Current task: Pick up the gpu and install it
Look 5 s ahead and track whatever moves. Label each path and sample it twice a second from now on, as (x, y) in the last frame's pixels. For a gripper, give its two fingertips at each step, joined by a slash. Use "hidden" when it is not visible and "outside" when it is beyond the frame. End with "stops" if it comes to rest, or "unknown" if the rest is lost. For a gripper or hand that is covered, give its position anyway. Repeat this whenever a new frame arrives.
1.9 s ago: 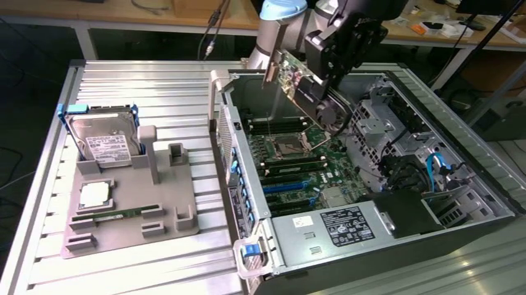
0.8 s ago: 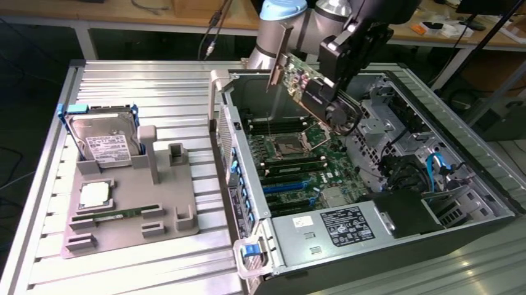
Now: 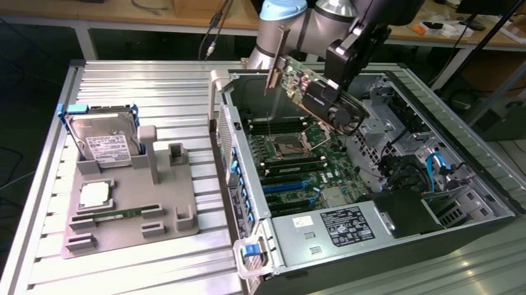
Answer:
graphics card with black cooler: (318, 93) (318, 94) (318, 95) (318, 97) (318, 98) (318, 100) (318, 101) stops
gripper: (336, 93)/(330, 98) (336, 93)/(331, 99) (336, 94)/(332, 100) (336, 95)/(333, 101) (337, 95)/(334, 101) (338, 95)/(336, 102) (339, 96)/(338, 102) stops

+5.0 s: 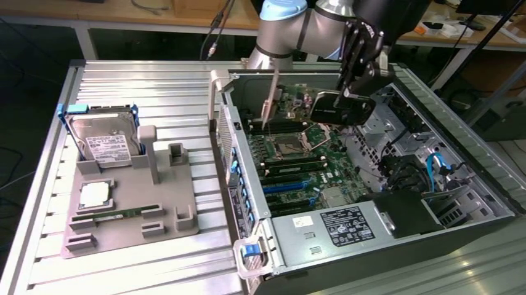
graphics card with black cooler: (318, 105) (319, 107) (320, 109) (322, 111) (323, 115) (324, 119) (325, 123) (325, 126) (326, 129) (326, 132) (327, 134)
gripper: (339, 96)/(341, 104) (339, 97)/(342, 104) (341, 97)/(345, 105) (343, 98)/(347, 105) (346, 98)/(351, 106) (347, 106)/(351, 113) (346, 111)/(350, 118) (346, 113)/(350, 121) (346, 117)/(351, 124) (347, 119)/(351, 127) (347, 122)/(351, 129)

